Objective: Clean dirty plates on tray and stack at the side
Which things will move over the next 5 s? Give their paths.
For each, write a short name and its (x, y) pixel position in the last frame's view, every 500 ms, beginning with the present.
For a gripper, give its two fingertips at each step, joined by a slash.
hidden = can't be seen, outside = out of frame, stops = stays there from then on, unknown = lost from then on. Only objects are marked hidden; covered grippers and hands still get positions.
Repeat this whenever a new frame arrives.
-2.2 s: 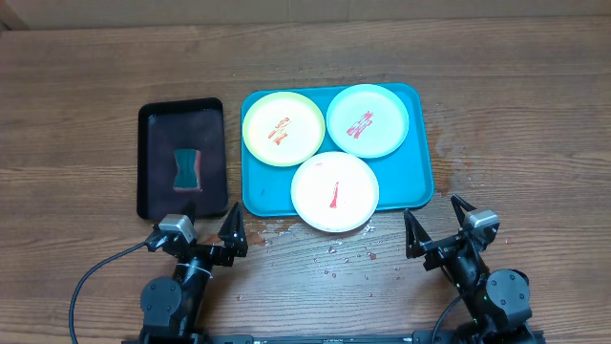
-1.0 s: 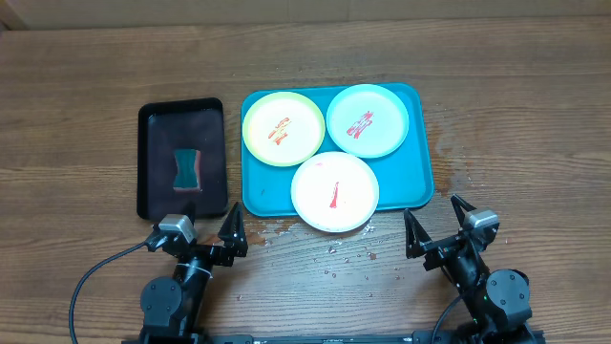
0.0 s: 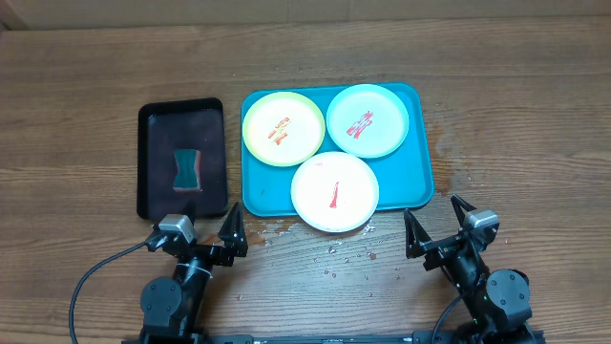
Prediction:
robot's left gripper: (195, 203)/(237, 204) (195, 203)/(237, 204) (195, 203)/(237, 204) (195, 203)/(237, 204) (191, 203)/(234, 203) (183, 203)/(226, 199) (152, 202)/(203, 190) (163, 182)/(212, 168) (170, 179)/(214, 165) (169, 176)/(200, 164) (180, 178)/(200, 170)

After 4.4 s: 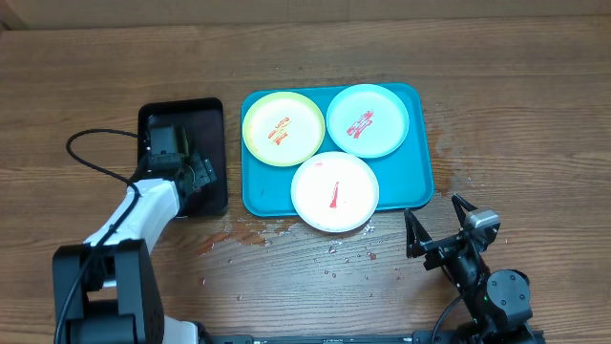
green and red sponge: hidden hidden hidden hidden (193, 163) (218, 135) (256, 127) (280, 122) (287, 126) stops
robot's left gripper: (168, 179)/(201, 166) (178, 178)/(201, 169) (191, 176)/(192, 175) (192, 178)/(193, 178) (194, 163)/(194, 163) (220, 143)/(220, 143) (260, 113)/(260, 113) (288, 114)/(288, 114) (288, 125)/(288, 125) (282, 123)/(282, 123) (282, 124)/(282, 124)
robot's right gripper: (405, 211)/(451, 197) (405, 210)/(452, 197) (409, 205)/(457, 192) (399, 214)/(436, 206) (391, 195)/(429, 195) (364, 139)/(403, 140) (361, 136)/(392, 134) (345, 109)/(373, 106) (323, 130)/(342, 128) (320, 139)/(333, 137) (314, 142)/(327, 141)

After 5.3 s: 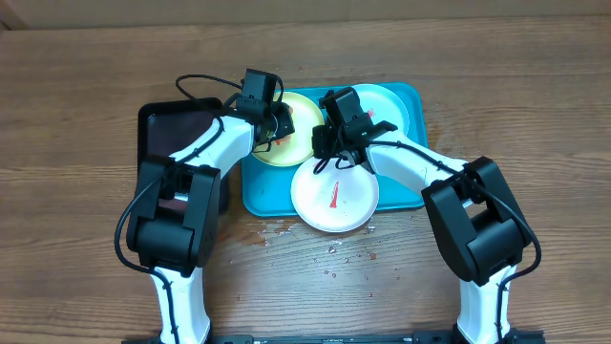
green and red sponge: (284, 126) (284, 129) hidden hidden (289, 141) (291, 136) (286, 142) (286, 147) (293, 140) hidden hidden
robot's left gripper: (282, 125)/(282, 125) (284, 128)/(284, 128) (282, 132)/(282, 132) (272, 135)/(273, 135) (288, 144)/(288, 144) (290, 132)/(290, 132) (274, 147)/(274, 147) (283, 159)/(283, 159) (293, 142)/(293, 142) (259, 153)/(259, 153) (256, 135)/(256, 135)

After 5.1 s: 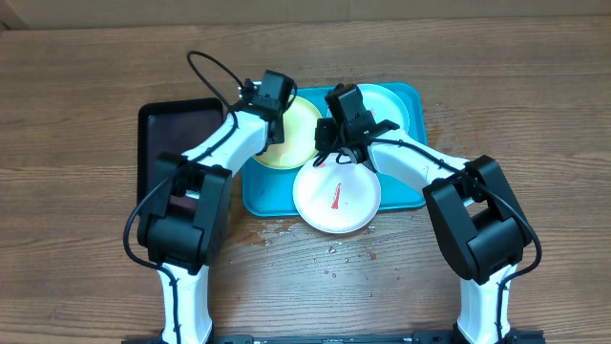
green and red sponge: hidden hidden (291, 130) (289, 132) (272, 135) (249, 130) (227, 125) (214, 124) (200, 141) (197, 154) hidden
black tray: (182, 158) (182, 158) (182, 158) (182, 158) (180, 158) (175, 160) stops
robot's left gripper: (252, 134)/(253, 134) (264, 138)/(264, 138) (297, 130)/(297, 130) (288, 136)/(288, 136) (265, 151)/(265, 151) (255, 143)/(255, 143) (212, 133)/(212, 133) (213, 109)/(213, 109) (182, 145)/(182, 145) (193, 155)/(195, 154) (207, 144)/(208, 144)

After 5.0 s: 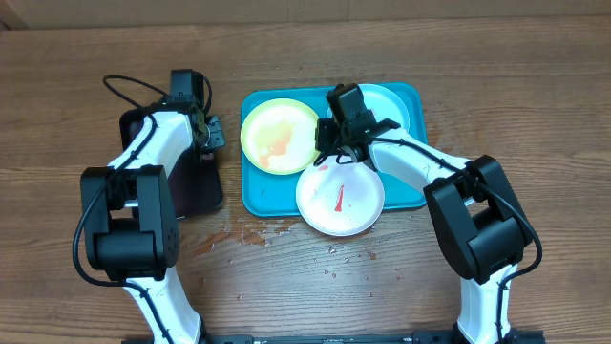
yellow plate: (281, 137) (281, 137) (282, 137) (288, 124) (295, 112) (320, 97) (326, 82) (318, 81) (316, 82) stops
black tray: (171, 161) (182, 158) (197, 155) stops
robot's left gripper: (207, 144)/(208, 144) (219, 145)/(220, 145) (196, 152)/(238, 151) (175, 109)/(222, 105) (159, 105)/(209, 96) (154, 106)/(204, 95) (143, 105)/(192, 91) (140, 96)/(189, 84) (133, 85)/(180, 81) (141, 94)/(185, 91) (159, 100)/(205, 99)
robot's right gripper: (326, 134)/(326, 134) (326, 134)/(326, 134) (326, 134)/(326, 134) (326, 134)/(326, 134) (335, 105)/(335, 105) (366, 75)/(366, 75) (346, 75)/(346, 75) (332, 74)/(332, 74) (325, 77)/(325, 77) (320, 90)/(320, 90) (353, 75)/(353, 75)

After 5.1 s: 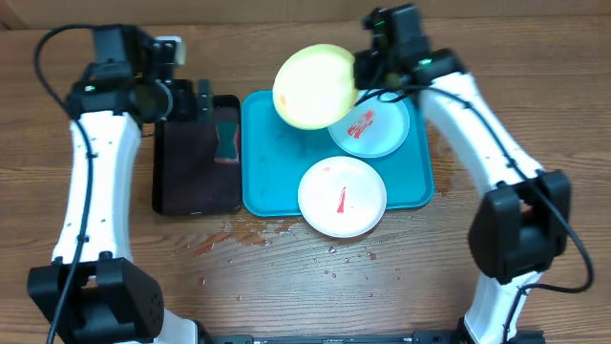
yellow plate: (316, 86) (341, 72) (346, 67) (320, 73) (309, 74) (319, 69) (335, 92) (341, 109) stops
robot's left gripper: (169, 99)/(216, 100) (185, 96)/(232, 99) (170, 92)/(218, 94) (120, 95)/(166, 87) (123, 94)/(168, 86) (125, 97)/(169, 89) (161, 97)/(207, 95) (239, 84)/(285, 98) stops
robot's right gripper: (362, 69)/(362, 69) (390, 72)/(390, 72) (373, 51)/(373, 51) (328, 48)/(328, 48) (313, 55)/(313, 55) (328, 51)/(328, 51) (368, 62)/(368, 62) (463, 53)/(463, 53) (407, 82)/(422, 85) (373, 101)/(390, 102) (376, 107)/(385, 109)

